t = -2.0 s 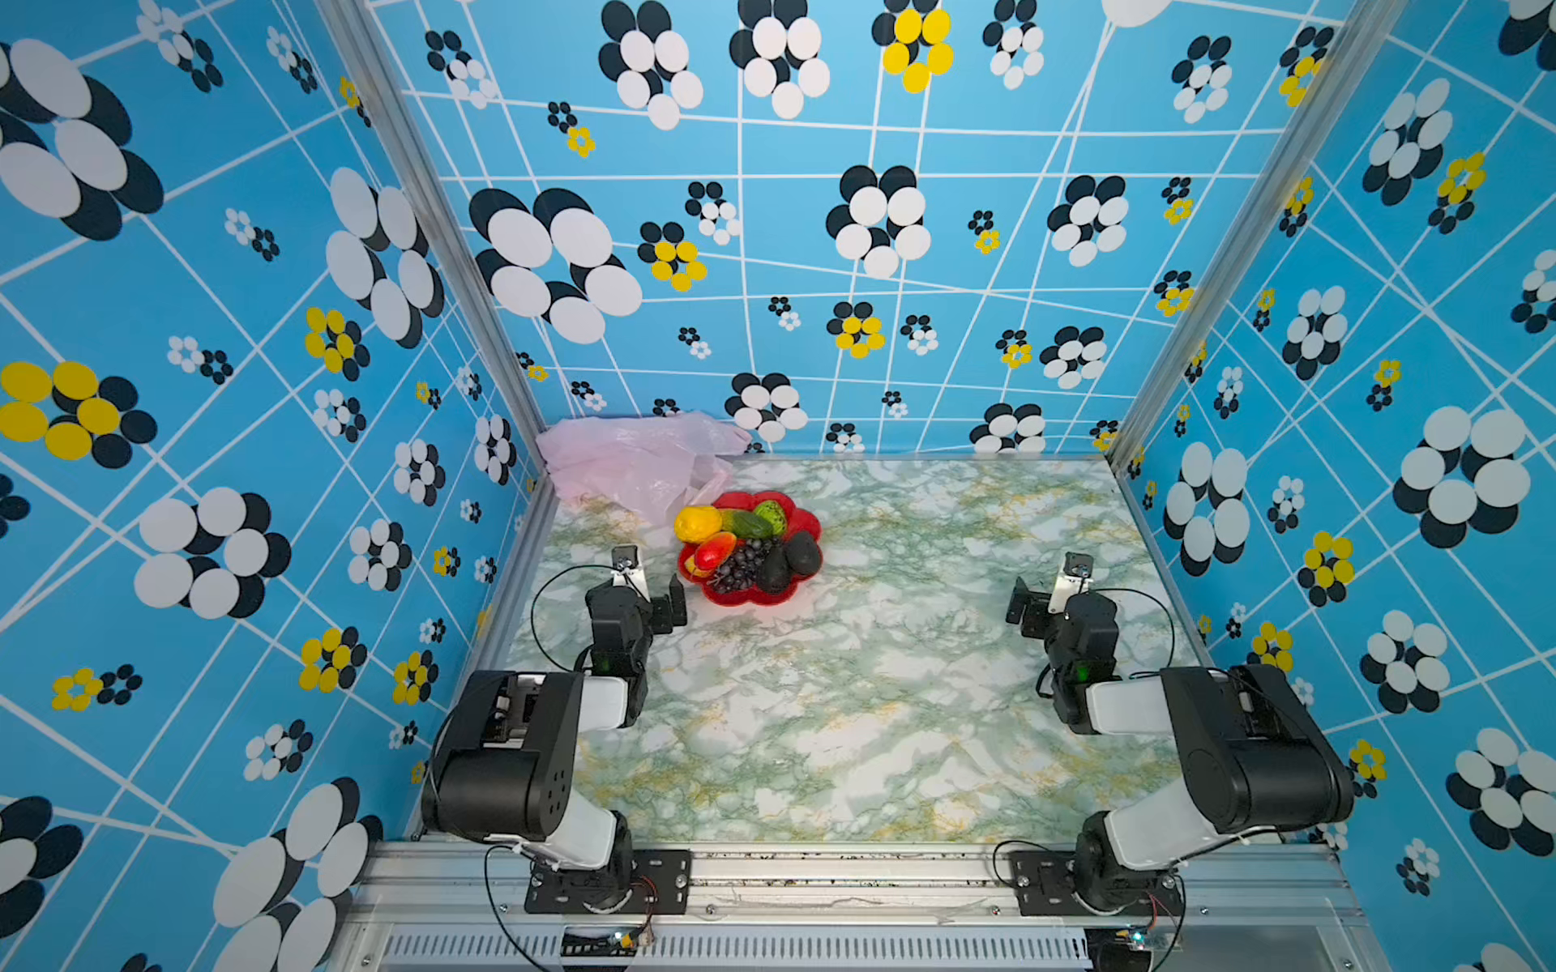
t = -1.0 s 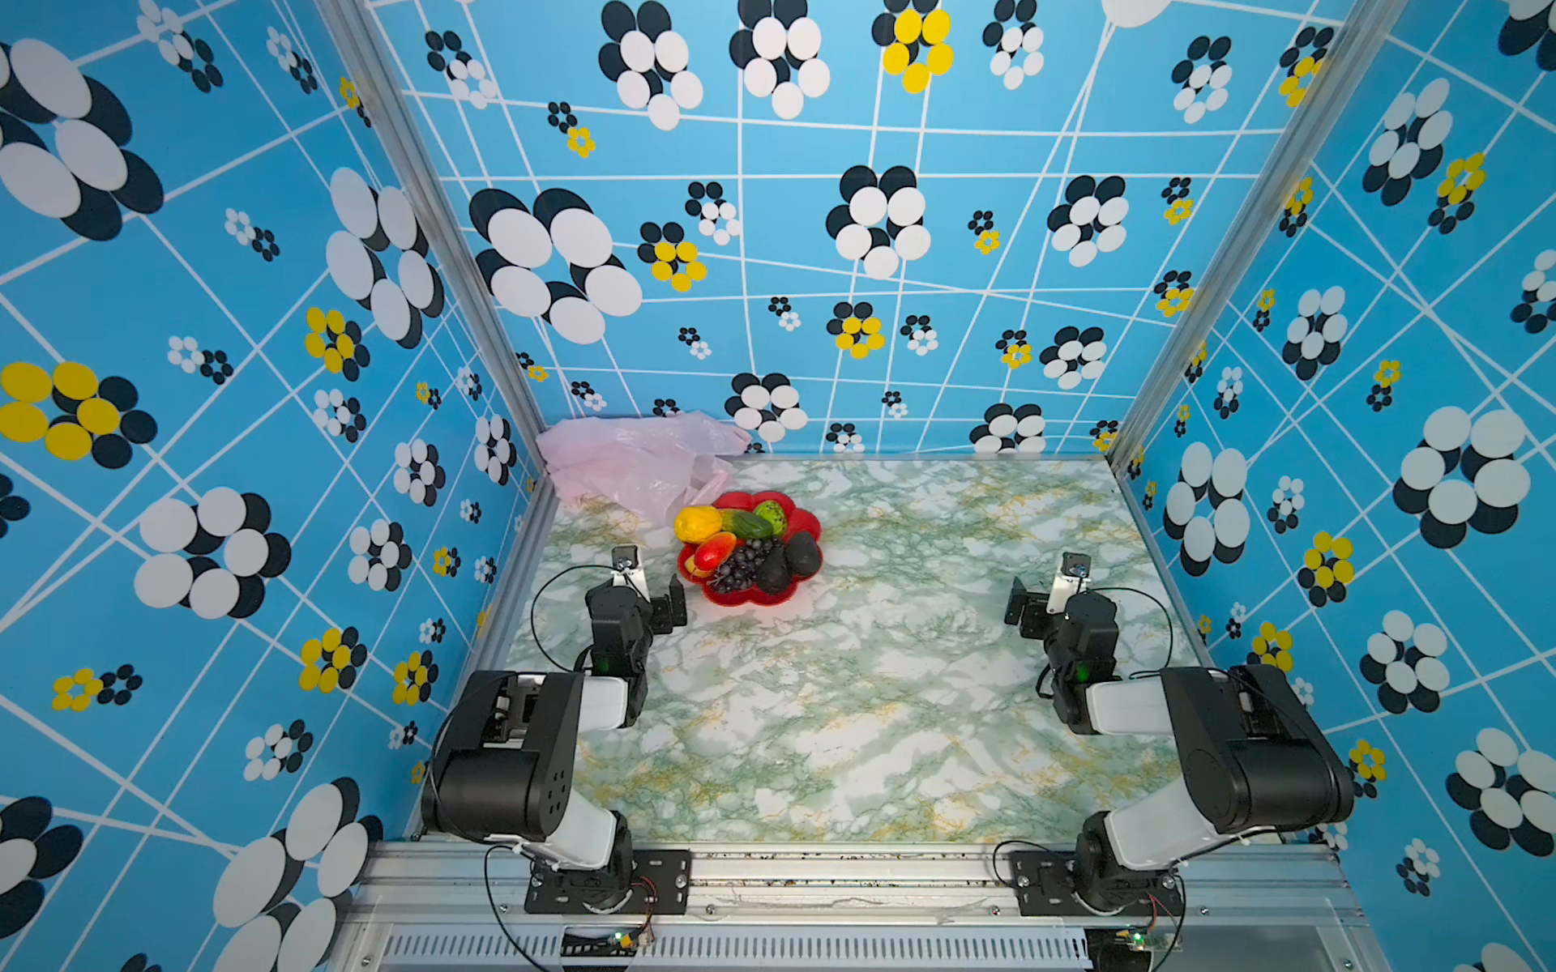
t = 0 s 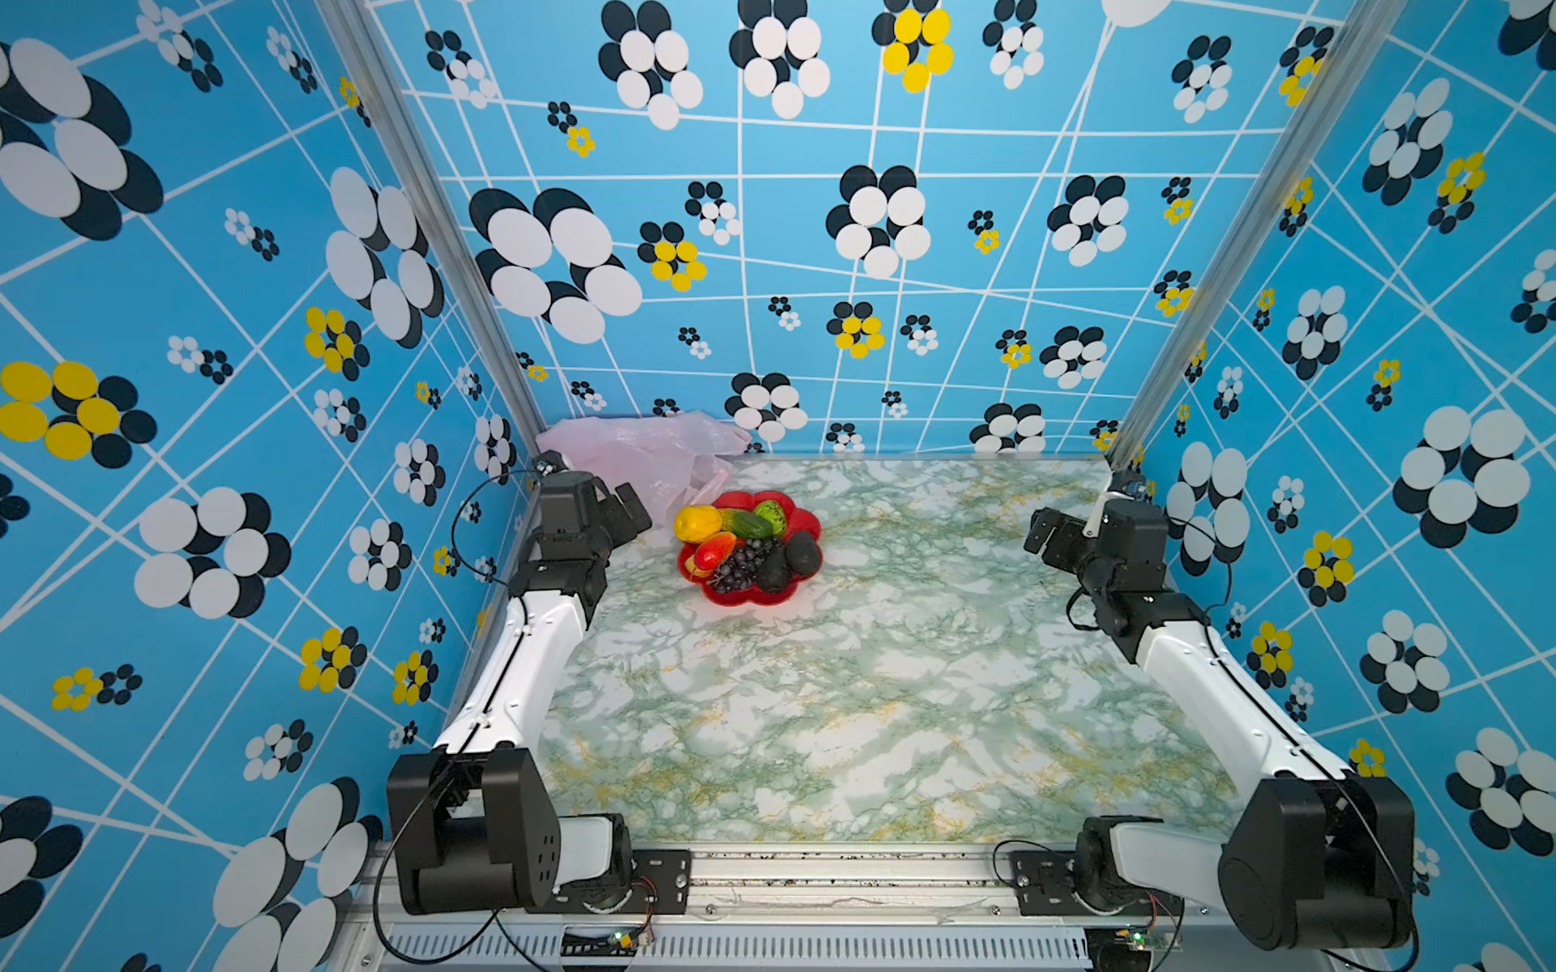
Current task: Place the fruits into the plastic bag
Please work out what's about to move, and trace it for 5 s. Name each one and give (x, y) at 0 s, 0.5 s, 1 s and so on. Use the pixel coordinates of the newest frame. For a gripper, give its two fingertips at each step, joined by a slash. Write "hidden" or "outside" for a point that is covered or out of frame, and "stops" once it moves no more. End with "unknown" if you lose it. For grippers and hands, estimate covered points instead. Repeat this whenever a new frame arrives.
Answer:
pink plastic bag: (639, 464) (639, 464) (639, 464) (639, 465) (639, 467) (639, 468) (641, 469) (663, 473) (686, 480) (712, 487) (729, 490)
red flower-shaped plate: (751, 549) (751, 549) (751, 549) (751, 549) (751, 549) (751, 549) (753, 551) (763, 568) (772, 589) (785, 608) (792, 618)
yellow lemon: (698, 522) (698, 522) (698, 522) (698, 522) (698, 523) (698, 524) (701, 527) (715, 536) (729, 551) (749, 564) (760, 570)
green and orange papaya: (742, 522) (742, 522) (742, 522) (742, 522) (742, 523) (742, 524) (745, 527) (753, 542) (764, 560) (781, 579) (791, 587)
red mango: (712, 554) (712, 554) (712, 554) (712, 554) (712, 554) (712, 554) (714, 556) (718, 567) (725, 583) (741, 597) (750, 604)
dark grape bunch: (742, 564) (742, 564) (742, 564) (742, 564) (742, 564) (742, 566) (743, 568) (748, 583) (755, 601) (766, 623) (772, 631)
bumpy green custard apple: (771, 518) (771, 518) (771, 518) (771, 518) (771, 518) (771, 518) (774, 521) (786, 540) (800, 562) (818, 588) (828, 599)
dark avocado: (773, 571) (773, 571) (773, 571) (773, 571) (773, 571) (773, 571) (775, 574) (777, 596) (780, 620) (786, 644) (792, 655)
dark round fruit: (802, 556) (802, 556) (802, 556) (802, 556) (802, 556) (802, 556) (806, 560) (811, 585) (816, 612) (825, 641) (829, 654)
robot's left gripper: (571, 520)/(627, 492) (618, 500)/(669, 471) (662, 490)/(713, 470) (647, 485)/(696, 469) (646, 503)/(693, 489) (651, 517)/(700, 502) (657, 519)/(705, 504) (678, 528)/(725, 514) (691, 543)/(740, 528) (717, 558)/(766, 544) (730, 561)/(779, 548)
robot's right gripper: (1036, 516)/(1094, 537) (968, 538)/(1007, 577) (941, 535)/(976, 578) (941, 535)/(974, 579) (934, 542)/(968, 585) (926, 540)/(960, 583) (924, 544)/(957, 588) (920, 546)/(954, 589) (913, 557)/(948, 599) (901, 570)/(938, 610) (875, 614)/(900, 631)

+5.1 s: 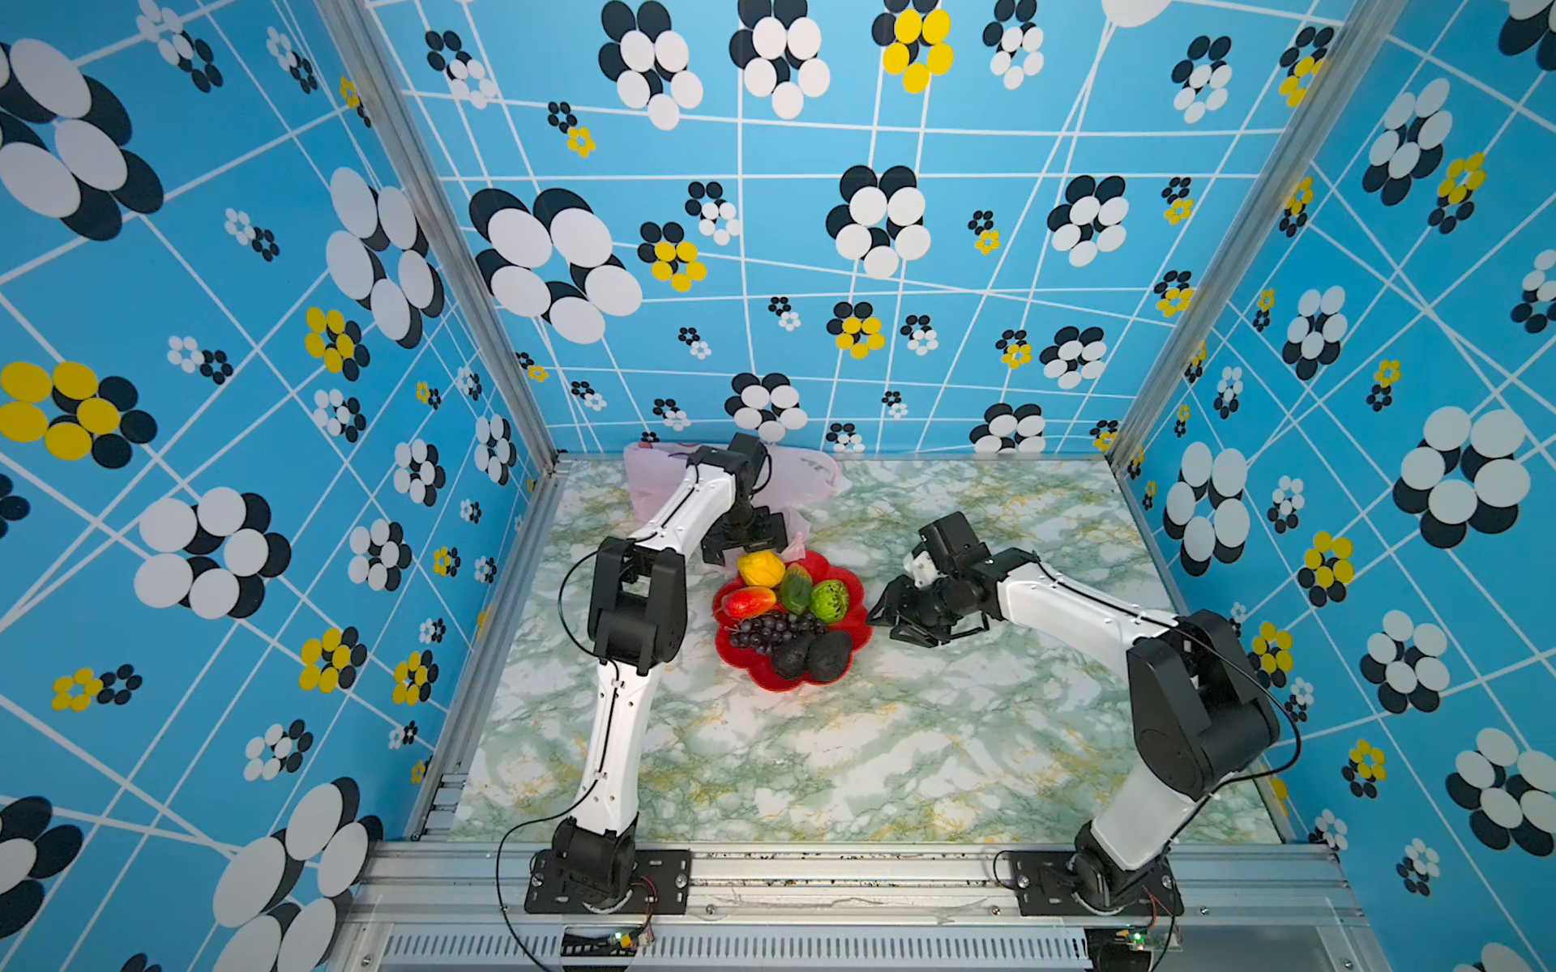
red flower-shaped plate: (793, 620) (791, 620) (789, 621) (788, 622) (796, 624) (814, 626) (844, 635) (868, 649) stops
yellow lemon: (761, 571) (758, 572) (755, 573) (751, 573) (760, 573) (775, 577) (806, 584) (831, 596) stops
green and orange papaya: (793, 588) (791, 589) (789, 590) (788, 590) (796, 590) (813, 594) (843, 603) (870, 616) stops
red mango: (751, 605) (750, 607) (748, 608) (746, 610) (753, 610) (769, 613) (798, 620) (824, 633) stops
dark grape bunch: (773, 632) (772, 633) (772, 635) (771, 637) (778, 637) (794, 640) (825, 647) (848, 662) stops
bumpy green custard apple: (829, 600) (827, 599) (826, 599) (824, 598) (833, 600) (847, 604) (879, 613) (904, 628) stops
dark avocado: (793, 656) (793, 657) (793, 658) (793, 659) (801, 659) (818, 663) (847, 674) (872, 688) stops
dark round fruit: (829, 656) (830, 656) (831, 656) (832, 656) (838, 656) (855, 660) (886, 672) (913, 689) stops
robot's left gripper: (728, 561)/(778, 548) (719, 555)/(770, 542) (701, 554)/(754, 540) (698, 559)/(750, 543) (708, 557)/(759, 540) (725, 551)/(774, 532) (726, 545)/(775, 525) (739, 527)/(792, 513) (774, 497)/(829, 501) (835, 472)/(876, 506) (808, 476)/(843, 503)
robot's right gripper: (867, 622)/(890, 635) (858, 632)/(876, 641) (860, 634)/(870, 639) (862, 632)/(864, 633) (866, 631)/(867, 632) (886, 636)/(887, 637) (917, 648)/(918, 649) (946, 666)/(948, 667) (950, 671)/(973, 682) (955, 654)/(979, 668) (946, 648)/(970, 667)

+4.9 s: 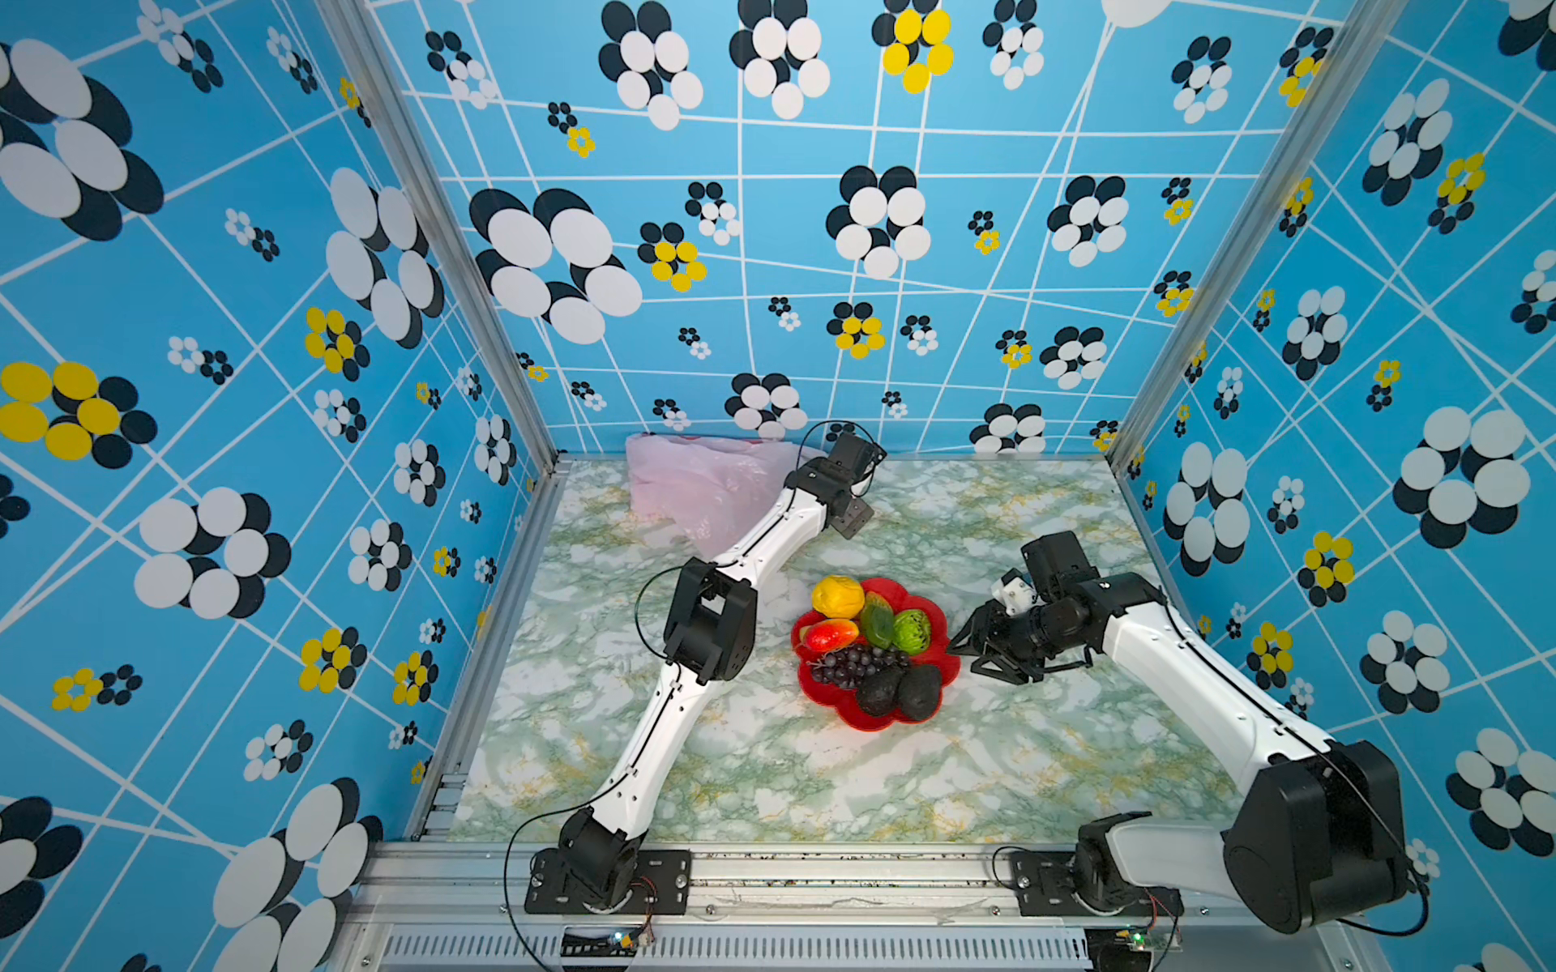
pink plastic bag: (724, 493) (720, 493) (727, 496) (730, 496) (731, 495) (729, 493) (822, 364) (895, 469) (873, 475) (847, 520) (850, 519)
robot's left gripper: (816, 478)/(852, 510) (797, 481)/(798, 481) (766, 455)/(766, 455) (708, 515)/(744, 504) (685, 562)/(725, 547) (672, 569)/(717, 554) (670, 557)/(721, 538) (682, 549)/(730, 522) (700, 501)/(746, 465) (664, 510)/(726, 483) (680, 511)/(744, 496)
robot's right gripper: (947, 650)/(971, 668) (937, 630)/(960, 653) (904, 590)/(928, 610) (815, 517)/(843, 535) (770, 516)/(798, 530) (806, 516)/(807, 516) (847, 329)/(849, 329) (861, 386)/(863, 386) (904, 332)/(906, 331) (902, 389)/(903, 388) (918, 411)/(920, 411)

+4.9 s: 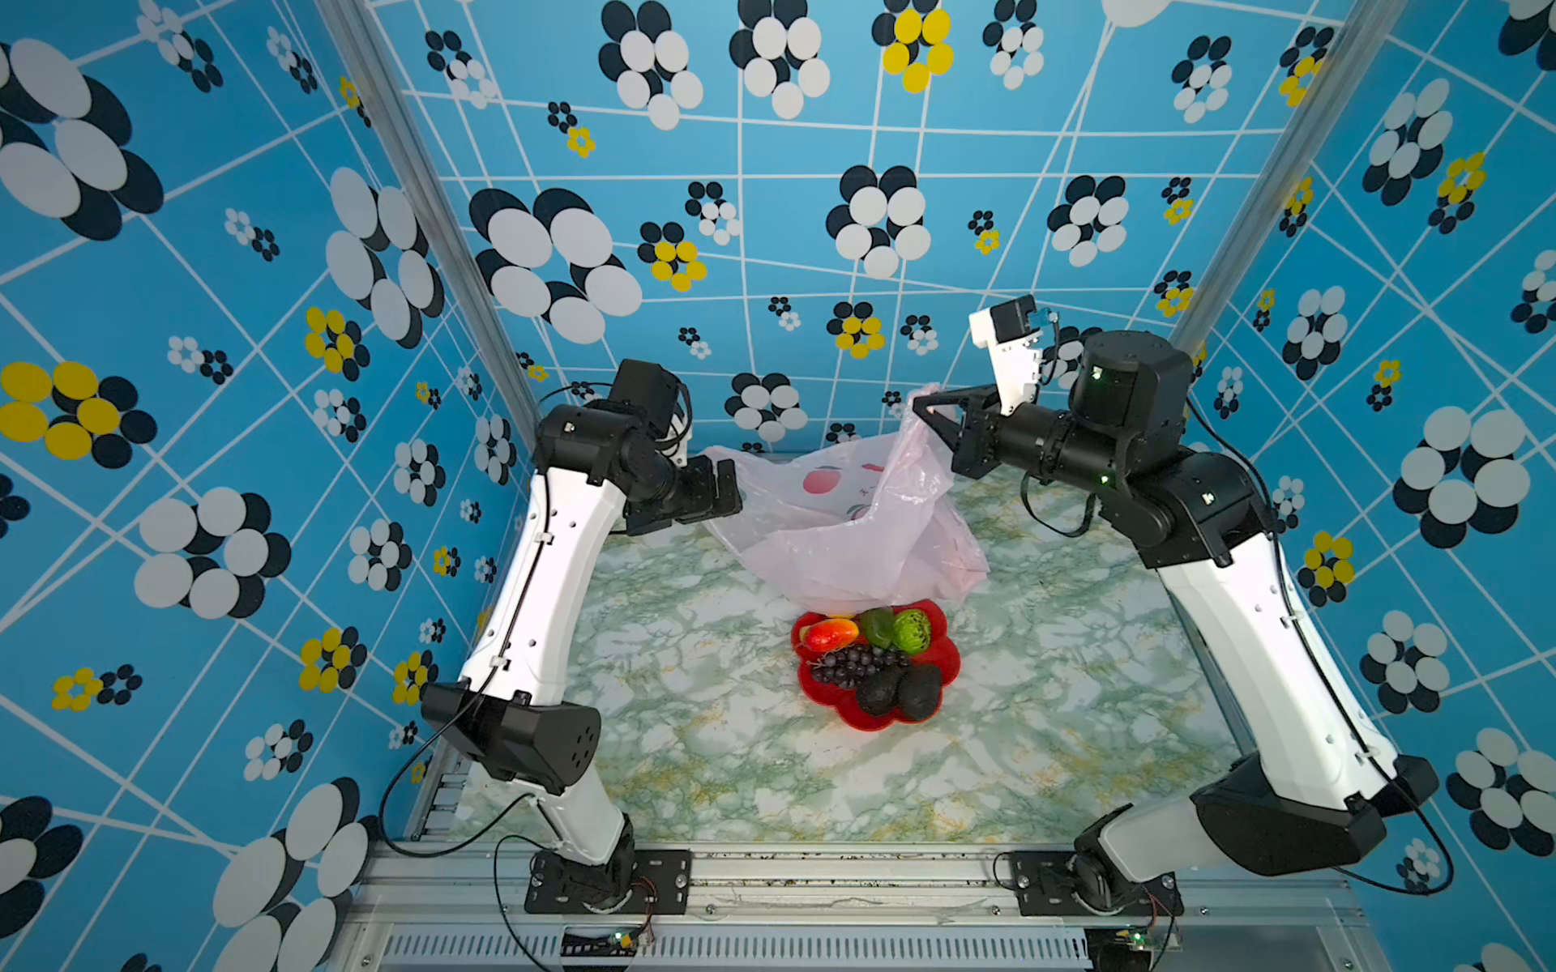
pink plastic bag: (851, 520) (847, 517) (872, 396) (806, 438) (784, 413) (731, 419) (735, 507) (745, 531) stops
robot's left gripper: (678, 520)/(742, 503) (711, 488)/(720, 486) (737, 336)/(737, 336) (715, 509)/(716, 509) (682, 382)/(682, 382) (698, 502)/(698, 502) (680, 581)/(680, 581) (686, 582)/(686, 582) stops
robot's right gripper: (914, 405)/(915, 404) (924, 428)/(925, 427) (958, 279)/(960, 279) (927, 507)/(928, 507) (898, 333)/(900, 333) (886, 442)/(887, 442) (851, 501)/(853, 501) (866, 505)/(894, 511) (934, 530)/(983, 536) (946, 659)/(1004, 674) (917, 657)/(972, 671)

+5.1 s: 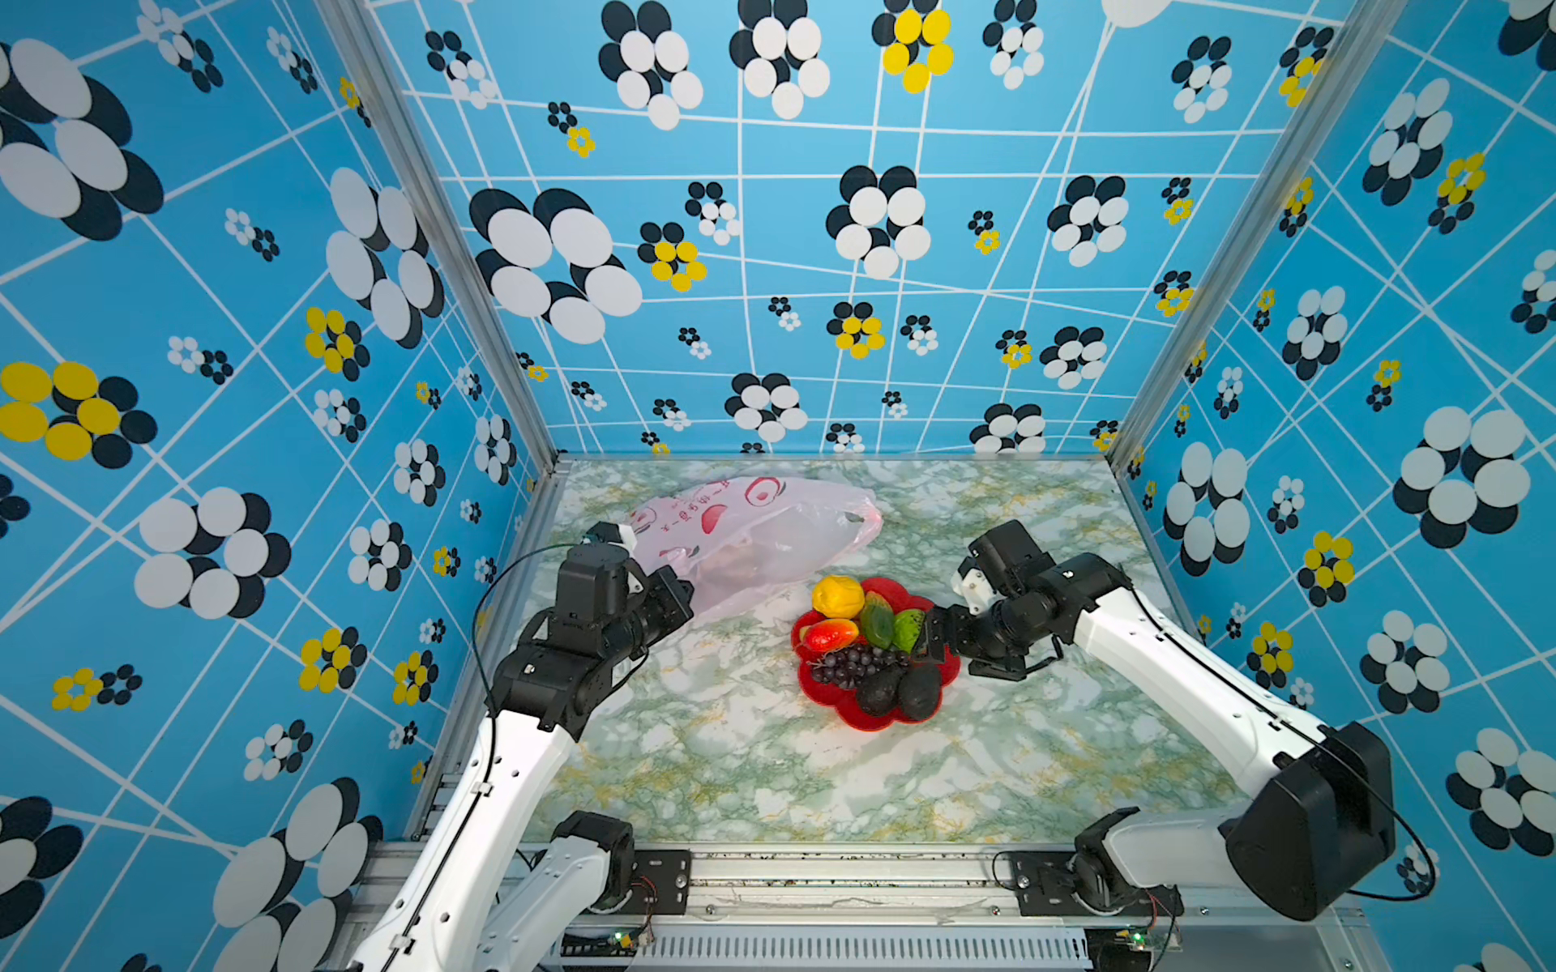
green and orange papaya: (875, 620) (875, 620) (875, 620) (875, 620) (877, 619) (883, 614) (894, 598) (884, 567) (849, 546) (806, 548) (785, 574)
robot's left gripper: (692, 584)/(692, 584) (692, 590)/(692, 589) (692, 590)/(692, 590) (695, 591)/(695, 591) (697, 587)/(697, 587) (699, 587)/(699, 587) (697, 586)/(697, 585) (696, 585)/(698, 584) (707, 591)/(708, 589) (720, 590)/(722, 589) (727, 583)/(728, 582)
robot's right gripper: (913, 656)/(968, 671) (886, 644)/(930, 655) (864, 629)/(906, 641) (859, 627)/(896, 639) (862, 626)/(890, 635) (866, 625)/(888, 632) (888, 613)/(909, 620) (880, 584)/(899, 592) (842, 551)/(856, 561) (797, 554)/(812, 565) (778, 584)/(793, 594)

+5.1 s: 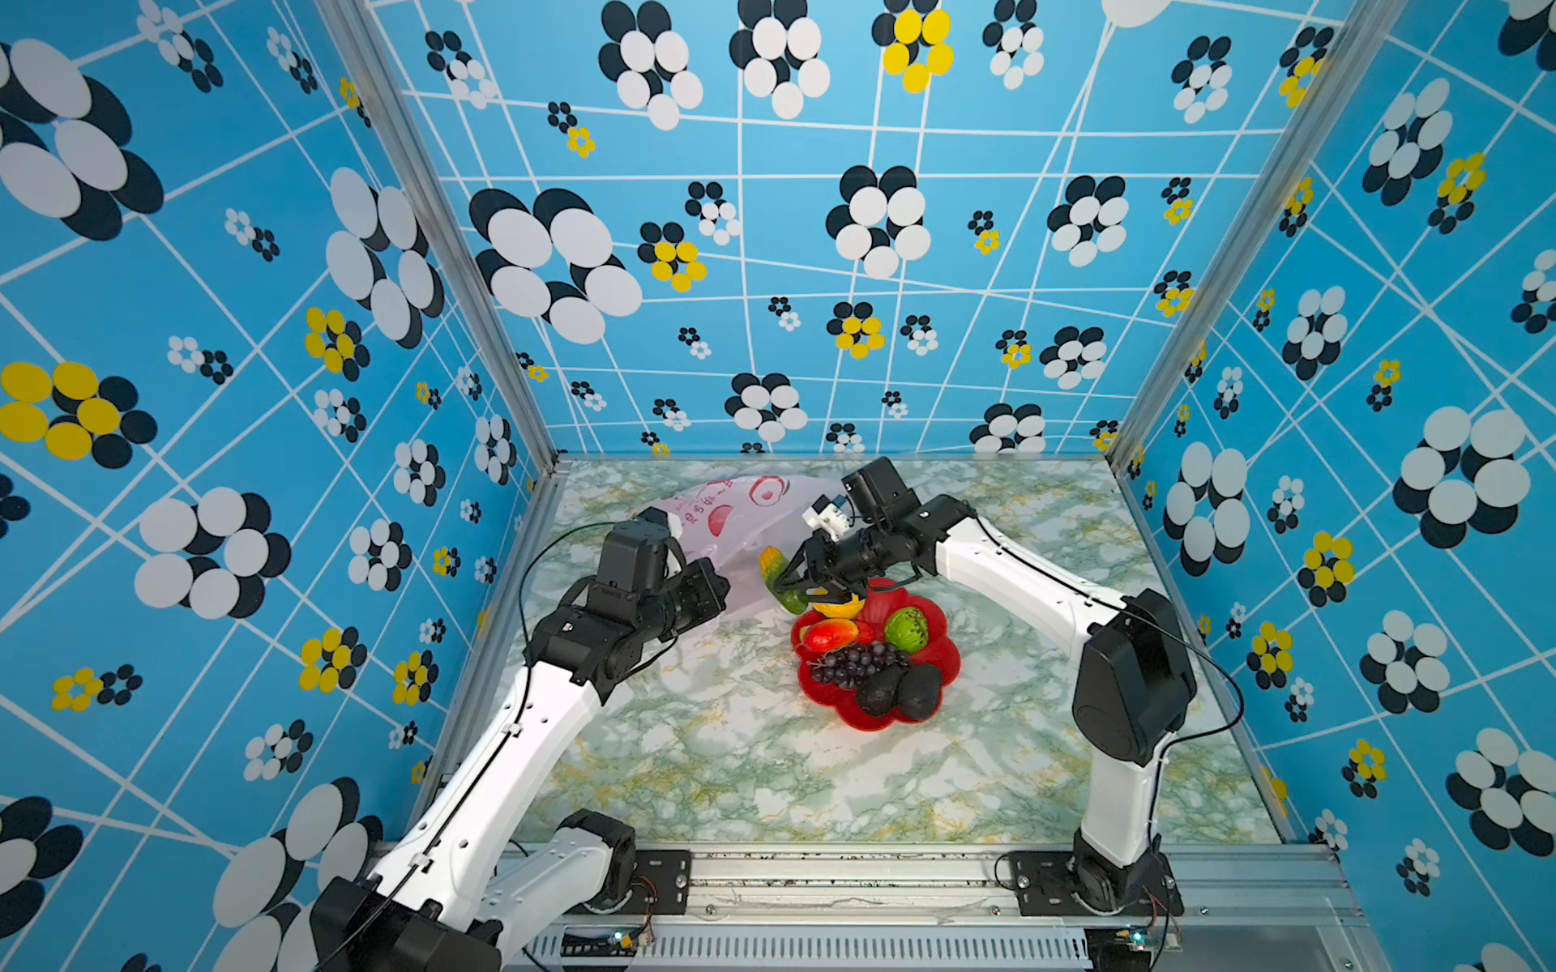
green and orange papaya: (783, 578) (766, 571) (768, 553) stops
robot's left gripper: (729, 582)/(731, 581) (757, 592)/(759, 591) (779, 601)/(780, 601) (782, 602)/(785, 601) (758, 594)/(763, 591) (743, 596)/(747, 593) (743, 596)/(746, 594) (743, 596)/(745, 595) (748, 593)/(749, 592) stops
robot's right gripper: (776, 587)/(792, 596) (758, 573)/(774, 585) (755, 550)/(769, 565) (754, 512)/(773, 541) (768, 480)/(794, 511) (825, 538)/(873, 563) (898, 580)/(961, 581) (847, 599)/(901, 612) (822, 594)/(873, 607) (823, 594)/(866, 605) (829, 596)/(859, 606)

